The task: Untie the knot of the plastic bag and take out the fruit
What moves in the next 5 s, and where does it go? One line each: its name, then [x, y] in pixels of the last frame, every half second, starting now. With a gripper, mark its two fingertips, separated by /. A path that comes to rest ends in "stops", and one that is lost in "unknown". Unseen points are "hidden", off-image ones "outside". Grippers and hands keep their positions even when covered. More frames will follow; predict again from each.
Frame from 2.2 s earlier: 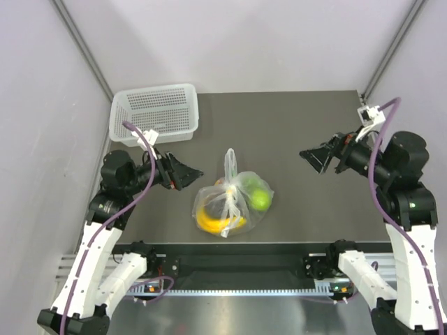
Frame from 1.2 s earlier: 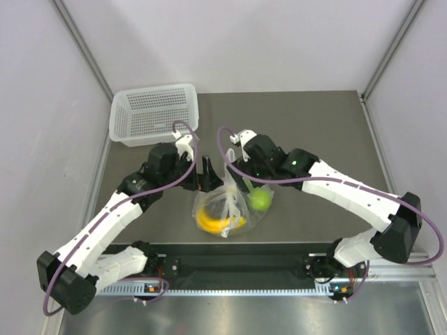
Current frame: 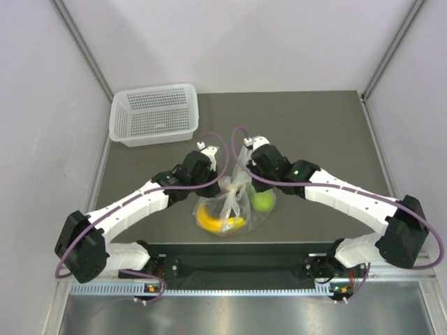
translucent plastic bag: [235, 202] [237, 197] [239, 193] [241, 178] [233, 155] [227, 176] [224, 179] [223, 179] [224, 179] [226, 178] [235, 178]
green apple: [263, 201] [265, 199] [266, 196] [261, 189] [235, 170] [229, 166] [228, 167] [228, 167] [228, 167] [231, 168] [244, 176]
dark purple plum: hidden hidden hidden [235, 191] [216, 168] hidden hidden hidden hidden hidden hidden
yellow bananas: [219, 221] [223, 219] [228, 216] [227, 206] [205, 177] [209, 189] [208, 192] [207, 193] [208, 193] [209, 192] [220, 184]
pale green fruit: [254, 187] [256, 184] [256, 181] [252, 173] [234, 153] [224, 151] [222, 151] [222, 151] [223, 151] [228, 153] [248, 164]
robot's left gripper: [219, 191]/[219, 191] [200, 179]/[200, 179] [205, 180]/[205, 180] [199, 173]/[199, 173] [201, 133]/[201, 133] [201, 197]/[203, 198] [180, 165]/[200, 166] [192, 173]/[213, 174] [180, 176]/[201, 177] [178, 182]/[199, 183] [186, 188]/[205, 190]
robot's right gripper: [254, 182]/[254, 182] [287, 170]/[304, 169] [245, 167]/[269, 154] [291, 151]/[295, 151] [284, 139]/[286, 139] [285, 184]/[294, 184] [291, 172]/[312, 173] [283, 111]/[309, 100] [227, 149]/[241, 134] [228, 153]/[231, 151] [276, 152]/[276, 152]

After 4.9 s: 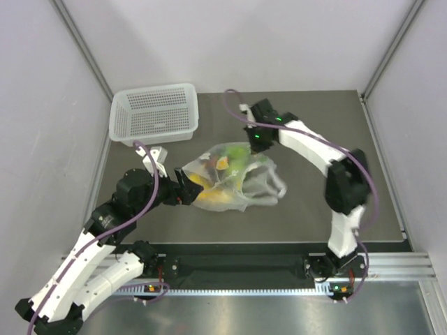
translucent plastic bag: [230, 177] [250, 181] [250, 184] [254, 184] [255, 184] [258, 181] [262, 179] [263, 179] [262, 177] stops
green apple: [237, 169] [265, 199] [264, 200] [264, 200] [267, 198] [273, 196] [278, 193] [279, 192] [279, 192] [279, 190] [275, 192]
yellow bananas: [210, 192] [251, 158] [248, 160] [248, 160] [251, 160] [253, 159] [252, 160] [252, 159] [252, 158] stops
pale green fruit: [237, 154] [279, 194] [279, 195] [281, 192] [285, 190] [291, 189] [295, 190] stops
robot's left gripper: [183, 186]/[203, 187] [199, 192]/[216, 194] [212, 197]/[224, 200] [230, 190]/[231, 190] [247, 195]/[247, 195] [258, 201]/[266, 206] [269, 201]/[281, 209] [260, 196]/[280, 206] [258, 189]/[279, 199] [259, 182]/[279, 193] [247, 181]/[270, 191]
robot's right gripper: [253, 153]/[253, 153] [260, 188]/[260, 188] [258, 191]/[259, 191] [262, 189]/[270, 187] [266, 183]/[273, 181] [274, 178]/[281, 177] [279, 183]/[288, 181] [279, 182]/[289, 181] [282, 179]/[291, 178] [285, 175]/[296, 174] [284, 178]/[297, 177]

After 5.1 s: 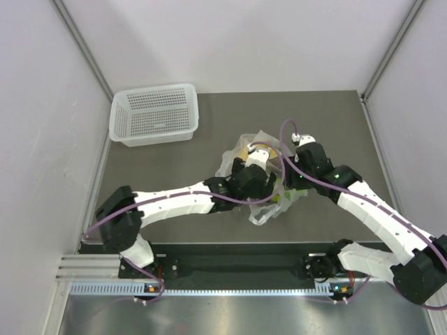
green apple: [275, 193] [274, 189] [279, 187] [280, 187] [271, 180] [225, 139] [195, 110] hidden [179, 123] [178, 127] [178, 110]
robot's left gripper: [246, 178]/[270, 187] [252, 179]/[275, 188] [261, 189]/[281, 199] [270, 189]/[285, 197] [265, 186]/[281, 196] [225, 173]/[245, 180] [176, 108]/[195, 103] [167, 118]/[183, 113] [170, 129]/[185, 125] [162, 124]/[182, 117] [173, 136]/[194, 131]
robot's right gripper: [284, 182]/[297, 180] [284, 187]/[297, 185] [289, 191]/[302, 189] [293, 191]/[306, 189] [290, 190]/[301, 189] [288, 186]/[293, 185] [283, 187]/[287, 186] [277, 193]/[286, 190] [274, 179]/[294, 168] [270, 155]/[292, 145] [275, 159]/[289, 153]

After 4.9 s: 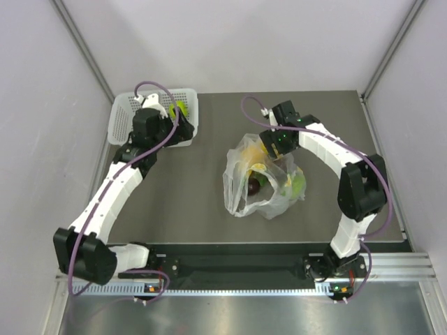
translucent plastic bag: [263, 177] [262, 179] [266, 173] [269, 176] [271, 178] [270, 179] [270, 179] [268, 182] [277, 185] [271, 195] [266, 200]
dark purple plum: [253, 186] [252, 186] [253, 188] [256, 194] [257, 197] [256, 196] hidden hidden hidden hidden hidden
yellow bananas: [254, 156] [254, 156] [250, 165] [252, 172] [253, 174] [253, 173] [255, 171] [259, 168] [256, 174] [255, 181] [253, 183]
pale green fruit: [295, 185] [293, 188] [274, 199] [278, 203] [279, 205] [279, 207] [279, 208] hidden hidden [279, 212] [282, 215]
robot's left gripper: [171, 133]/[192, 128] [175, 143]/[195, 139] [197, 153]/[217, 153] [216, 179]/[235, 184] [225, 184]/[242, 189] [212, 187]/[227, 190] [201, 182]/[216, 182] [210, 189]/[220, 190] [245, 206]/[252, 211] [268, 242]/[270, 244] [271, 258]/[274, 263]
robot's right gripper: [273, 158]/[291, 149] [277, 155]/[277, 155] [281, 139]/[281, 139] [300, 147]/[301, 146] [288, 161]/[313, 155] [262, 178]/[285, 166] [240, 202]/[265, 189] [277, 213]/[277, 213] [296, 221]/[296, 221] [301, 222]/[302, 222] [297, 224]/[300, 224]

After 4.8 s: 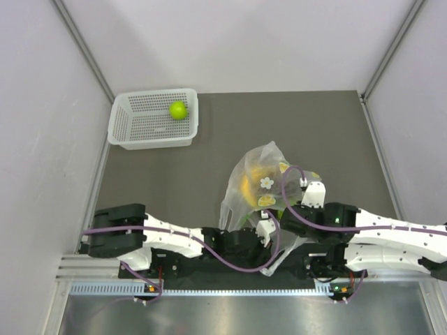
robot's left gripper: [273, 259]/[273, 259] [255, 222]/[276, 237] [257, 214]/[275, 225] [259, 208]/[275, 218] [265, 203]/[279, 212] [262, 205]/[279, 216] [260, 207]/[275, 217] [251, 229]/[264, 243] [193, 154]/[212, 154] [169, 117]/[185, 113] [173, 128]/[188, 125]
robot's right gripper: [299, 224]/[302, 224] [290, 223]/[295, 223] [288, 221]/[294, 221] [289, 220]/[294, 220] [289, 221]/[294, 221] [287, 220]/[293, 220] [288, 220]/[292, 220] [283, 214]/[287, 214] [281, 210]/[284, 210] stops

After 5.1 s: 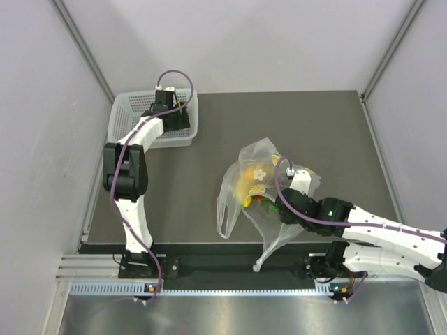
dark purple plum: hidden [172, 134] hidden [147, 131] [151, 137] stops
robot's left gripper: [173, 128]/[188, 125] [164, 126]/[185, 121] [196, 147]/[218, 149] [232, 212]/[244, 220] [236, 220]/[249, 227] [236, 219]/[247, 225] [228, 214]/[238, 218] [229, 216]/[238, 220] [236, 196]/[246, 200] [240, 199]/[248, 203] [234, 192]/[243, 195]
robot's right gripper: [281, 210]/[284, 210] [280, 210]/[283, 209] [279, 209]/[283, 209] [272, 206]/[275, 205] [260, 196]/[264, 195] [242, 207]/[257, 201] [228, 201]/[239, 196] [223, 178]/[236, 174] [237, 187]/[251, 183] [236, 188]/[251, 183] [228, 181]/[240, 177]

